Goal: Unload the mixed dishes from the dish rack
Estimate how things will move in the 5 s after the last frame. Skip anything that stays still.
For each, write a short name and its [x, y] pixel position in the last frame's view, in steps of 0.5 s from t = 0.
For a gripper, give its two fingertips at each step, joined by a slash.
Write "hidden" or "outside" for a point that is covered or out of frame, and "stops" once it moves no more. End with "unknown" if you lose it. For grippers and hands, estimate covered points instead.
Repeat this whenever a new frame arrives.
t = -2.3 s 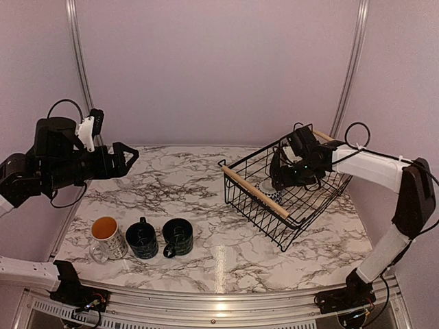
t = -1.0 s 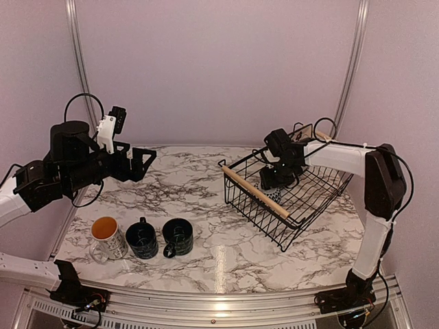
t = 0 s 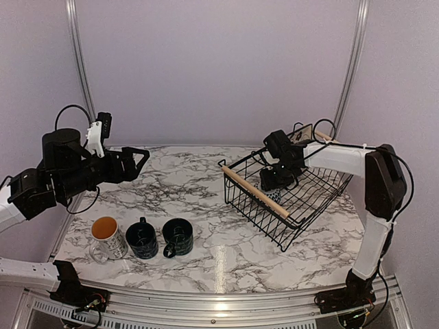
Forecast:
blue zigzag bowl with red interior: [268, 192] [271, 189] [276, 179] [282, 163] [279, 157] [274, 153] [271, 152] [261, 151] [204, 143] [139, 170] [116, 196]
robot's left gripper: [123, 155]/[148, 154] [130, 157]/[154, 152] [153, 161]/[176, 153] [214, 151]/[232, 139] [257, 155]/[267, 139] [271, 148]/[270, 134] [273, 147]/[272, 141] [267, 143]/[267, 142] [219, 130]/[219, 129] [142, 169]/[145, 169] [127, 200]/[129, 200]
robot's right gripper: [263, 188]/[273, 185] [268, 186]/[279, 184] [284, 171]/[295, 170] [289, 158]/[299, 158] [288, 151]/[297, 152] [283, 147]/[290, 148] [282, 144]/[288, 144] [280, 143]/[288, 144] [285, 140]/[297, 139] [284, 144]/[299, 142] [285, 146]/[300, 144]

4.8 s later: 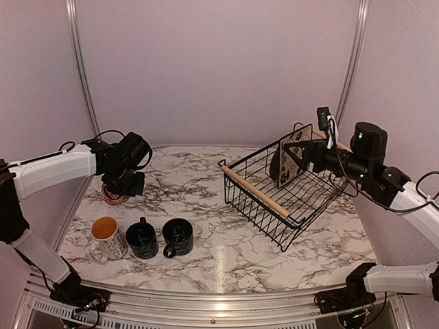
blue zigzag bowl with red interior: [117, 191] [114, 205] [118, 209] stops
robot's left gripper: [131, 190]/[133, 191] [127, 207]/[129, 207] [129, 212]/[132, 213] [124, 209]/[137, 211] [122, 176]/[143, 176] [110, 123]/[133, 121] [107, 133]/[130, 134] [104, 131]/[127, 132] [106, 132]/[129, 133] [108, 133]/[131, 135] [110, 134]/[133, 136]
robot's right gripper: [285, 146]/[300, 144] [286, 146]/[301, 144] [286, 146]/[301, 144] [286, 147]/[302, 145] [279, 154]/[297, 155] [279, 146]/[302, 152] [278, 142]/[303, 151] [278, 143]/[296, 148] [281, 143]/[297, 149] [285, 143]/[301, 150] [287, 144]/[298, 149]

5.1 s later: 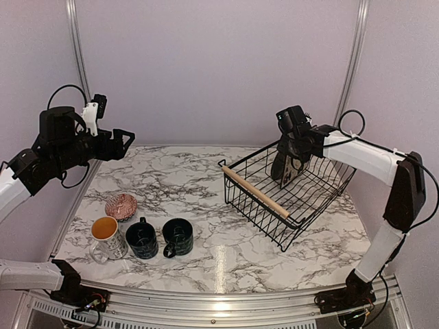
square floral plate: [296, 157] [296, 157] [297, 158] [301, 159] [305, 160] [311, 159] [316, 156] [307, 148] [285, 151] [269, 156] [255, 158]
round grey reindeer plate: [283, 160] [284, 160] [285, 160] [289, 161] [292, 162] stops
black wire dish rack with wooden handles: [287, 186] [287, 186] [288, 187] [292, 189] [296, 192] stops
robot's left gripper: [110, 134]/[133, 136] [110, 134]/[133, 136] [112, 135]/[134, 137] [113, 136]/[136, 138] [114, 137]/[136, 139] [115, 138]/[138, 140] [131, 146]/[152, 145] [163, 150]/[171, 132] [201, 156]/[202, 131] [218, 154]/[213, 123] [219, 161]/[219, 133]
robot's right gripper: [288, 144]/[299, 150] [297, 149]/[307, 153] [296, 150]/[300, 151] [298, 151]/[301, 152] [300, 151]/[303, 152] [316, 147]/[319, 148] [314, 154]/[316, 153] [311, 156]/[313, 153] [301, 164]/[302, 161] [288, 169]/[289, 165] [280, 173]/[279, 169]

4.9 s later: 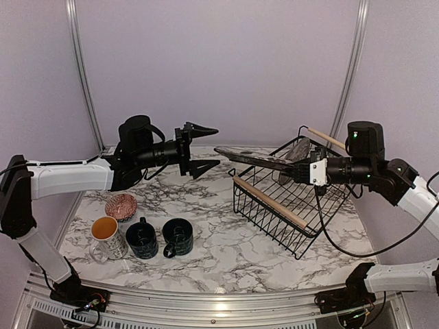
square floral plate: [257, 158] [247, 159] [232, 150] [209, 140] [174, 143] [172, 176] [176, 182] [177, 185] stops
robot's left gripper: [218, 162]/[217, 132] [227, 164]/[228, 147] [225, 166]/[226, 161] [184, 142]/[184, 138] [154, 147]/[156, 145] [157, 181]/[160, 179] [163, 182]/[165, 180] [157, 191]/[166, 183] [143, 180]/[161, 172] [130, 147]/[150, 137] [113, 125]/[134, 117]
robot's right gripper: [282, 172]/[282, 168] [273, 173]/[273, 169] [271, 174]/[269, 158] [270, 159]/[277, 120] [282, 127]/[308, 115] [292, 135]/[319, 133] [300, 139]/[328, 137] [299, 145]/[326, 143] [300, 150]/[328, 148] [298, 148]/[324, 154] [283, 149]/[303, 159]

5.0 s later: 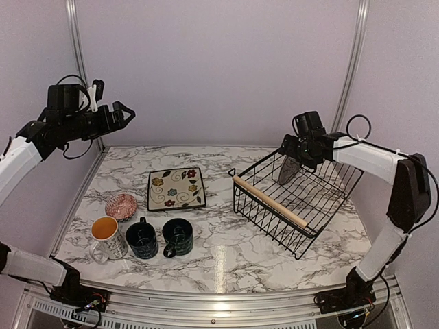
round grey reindeer plate: [292, 162] [292, 162] [292, 162] [292, 163] [295, 163] [300, 156] [295, 141] [216, 129] [176, 164] [174, 180] [174, 185]
black wire dish rack with wooden handles: [296, 192] [296, 192] [296, 192] [296, 192] [299, 195] [304, 198] stops
robot's left gripper: [112, 123]/[134, 114] [116, 142]/[138, 136] [115, 141]/[137, 135] [115, 141]/[137, 135] [116, 142]/[137, 136] [116, 143]/[138, 136] [116, 143]/[138, 136] [106, 144]/[129, 136] [91, 142]/[114, 132] [92, 143]/[114, 132] [94, 144]/[116, 133]
robot's right gripper: [284, 148]/[304, 159] [288, 154]/[299, 160] [289, 153]/[297, 157] [290, 149]/[292, 150] [291, 150]/[291, 151] [300, 140]/[301, 140] [281, 128]/[282, 128] [216, 141]/[216, 140] [179, 176]/[180, 175] [175, 190]/[175, 189] [174, 194]/[174, 192]

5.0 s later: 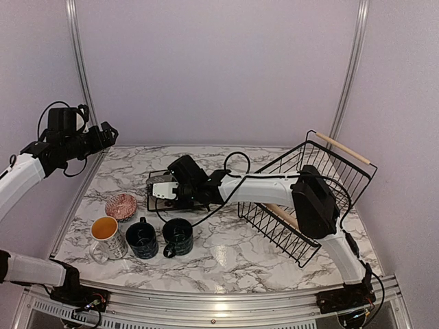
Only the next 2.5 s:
robot's left gripper: [94, 144]/[116, 133] [95, 144]/[117, 133] [96, 145]/[118, 135] [98, 145]/[119, 135] [83, 111]/[102, 98] [34, 73]/[44, 54]
robot's right gripper: [174, 194]/[174, 191] [170, 199]/[171, 186] [175, 210]/[178, 189] [184, 160]/[202, 136] [245, 102]/[276, 93] [310, 71]/[337, 72]

